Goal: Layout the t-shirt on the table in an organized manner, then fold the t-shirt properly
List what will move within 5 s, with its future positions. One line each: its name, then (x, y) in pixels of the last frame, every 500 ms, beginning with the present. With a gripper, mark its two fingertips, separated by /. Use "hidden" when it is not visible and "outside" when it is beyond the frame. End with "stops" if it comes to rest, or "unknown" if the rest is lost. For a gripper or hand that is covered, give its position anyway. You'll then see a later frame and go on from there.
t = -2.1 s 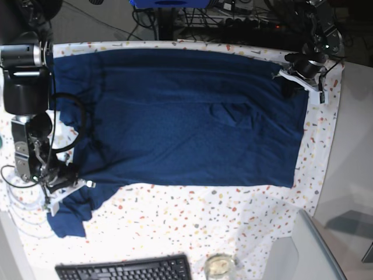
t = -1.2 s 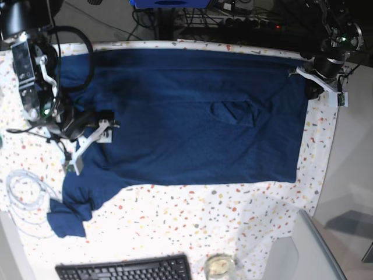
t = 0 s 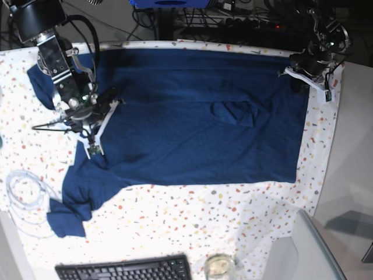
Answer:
robot's left gripper: (293, 91)/(293, 92) (293, 85)/(293, 85) (303, 87)/(303, 87) (308, 93)/(308, 93) (304, 96)/(304, 96) (304, 96)/(304, 96) (319, 91)/(319, 91) (320, 90)/(320, 90) (319, 87)/(319, 87) (298, 116)/(298, 116) (291, 101)/(291, 101)
robot's right gripper: (94, 128)/(89, 129) (73, 146)/(71, 146) (53, 154)/(52, 154) (52, 176)/(42, 177) (86, 167)/(86, 167) (78, 172)/(77, 172) (72, 177)/(71, 177) (88, 183)/(87, 183) (96, 195)/(95, 195) (57, 189)/(56, 190) (54, 157)/(53, 158)

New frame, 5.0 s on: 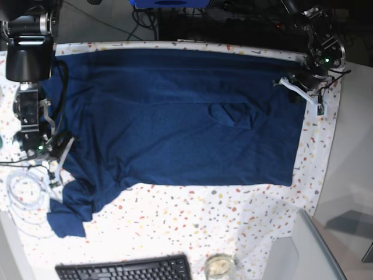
robot's left gripper: (291, 101)/(291, 101) (301, 92)/(301, 92) (307, 90)/(307, 90) (307, 90)/(307, 90) (315, 100)/(314, 100) (316, 126)/(316, 126) (306, 159)/(306, 159) (313, 182)/(287, 184) (314, 177)/(289, 178) (326, 168)/(302, 172) (326, 163)/(302, 167)
robot's right gripper: (54, 157)/(53, 158) (60, 151)/(59, 151) (56, 148)/(56, 148) (44, 150)/(43, 150) (38, 168)/(37, 168) (61, 200)/(48, 200) (71, 207)/(58, 205) (76, 206)/(51, 202) (80, 197)/(48, 192) (72, 173)/(42, 171) (73, 170)/(44, 167)

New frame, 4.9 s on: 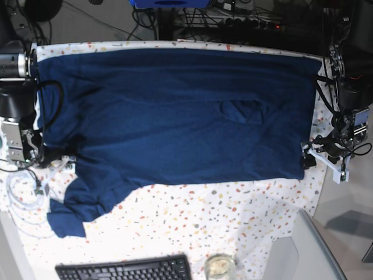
robot's left gripper: (327, 163)/(302, 167) (327, 163)/(302, 167) (326, 171)/(301, 177) (326, 173)/(301, 179) (328, 172)/(303, 177) (308, 188)/(281, 189) (312, 183)/(286, 185) (311, 169)/(285, 171) (296, 173)/(295, 173) (299, 158)/(298, 158) (297, 151)/(296, 150)
robot's right gripper: (70, 170)/(42, 167) (66, 169)/(54, 168) (60, 179)/(59, 179) (85, 176)/(63, 177) (74, 174)/(68, 174) (78, 173)/(78, 173) (82, 181)/(82, 181) (82, 181)/(82, 181) (82, 181)/(81, 181) (82, 181)/(81, 181) (83, 177)/(83, 177)

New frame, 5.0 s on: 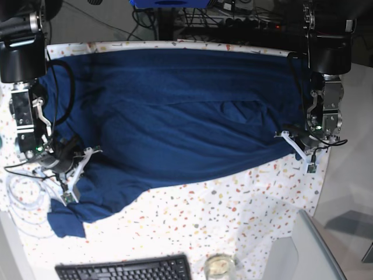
robot's left gripper: (297, 151)/(296, 150) (321, 145)/(301, 146) (337, 157)/(308, 161) (324, 151)/(296, 156) (310, 154)/(304, 156) (302, 182)/(301, 182) (306, 188)/(305, 188) (308, 178)/(308, 178) (307, 184)/(306, 184) (301, 178)/(301, 178) (305, 183)/(296, 184)
robot's right gripper: (83, 177)/(83, 177) (83, 176)/(83, 176) (83, 175)/(83, 175) (84, 181)/(83, 181) (84, 178)/(83, 178) (79, 181)/(79, 181) (72, 187)/(72, 187) (76, 182)/(76, 183) stops

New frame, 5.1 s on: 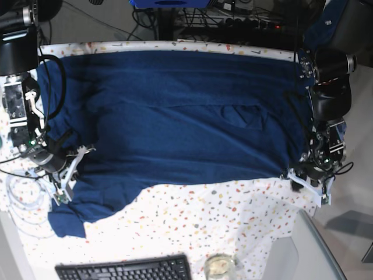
robot's left gripper: (309, 185)/(294, 188) (314, 187)/(288, 195) (326, 172)/(301, 180) (311, 167)/(286, 175) (305, 167)/(295, 170) (294, 179)/(293, 179) (305, 171)/(304, 171) (302, 164)/(301, 164) (299, 153)/(298, 153) (308, 157)/(297, 158) (328, 169)/(303, 175)
robot's right gripper: (77, 180)/(76, 181) (77, 181)/(76, 181) (77, 181)/(76, 181) (77, 181)/(76, 181) (74, 181)/(74, 181) (72, 184)/(71, 184) (76, 179)/(76, 179) (70, 164)/(70, 165) (70, 158)/(69, 158) stops

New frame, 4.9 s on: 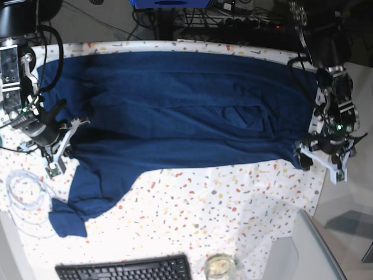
navy blue t-shirt: (174, 118) (174, 118) (174, 118) (175, 121) (176, 124) (177, 127) (176, 124) (174, 119) (172, 114) (170, 110) (171, 108)
robot's left gripper: (329, 162)/(304, 167) (314, 168)/(290, 173) (311, 167)/(287, 172) (296, 171)/(295, 172) (301, 187)/(300, 188) (302, 204)/(301, 204) (301, 194)/(300, 195) (305, 173)/(304, 173) (302, 149)/(301, 149) (302, 132)/(301, 132) (310, 130)/(310, 130)
robot's right gripper: (70, 157)/(70, 157) (70, 158)/(70, 158) (69, 162)/(69, 162) (69, 162)/(69, 162) (68, 165)/(68, 166) (64, 189)/(63, 189) (65, 173)/(65, 173) (65, 153)/(65, 153) (56, 136)/(55, 136) (68, 103)/(68, 103) (66, 103)/(66, 103)

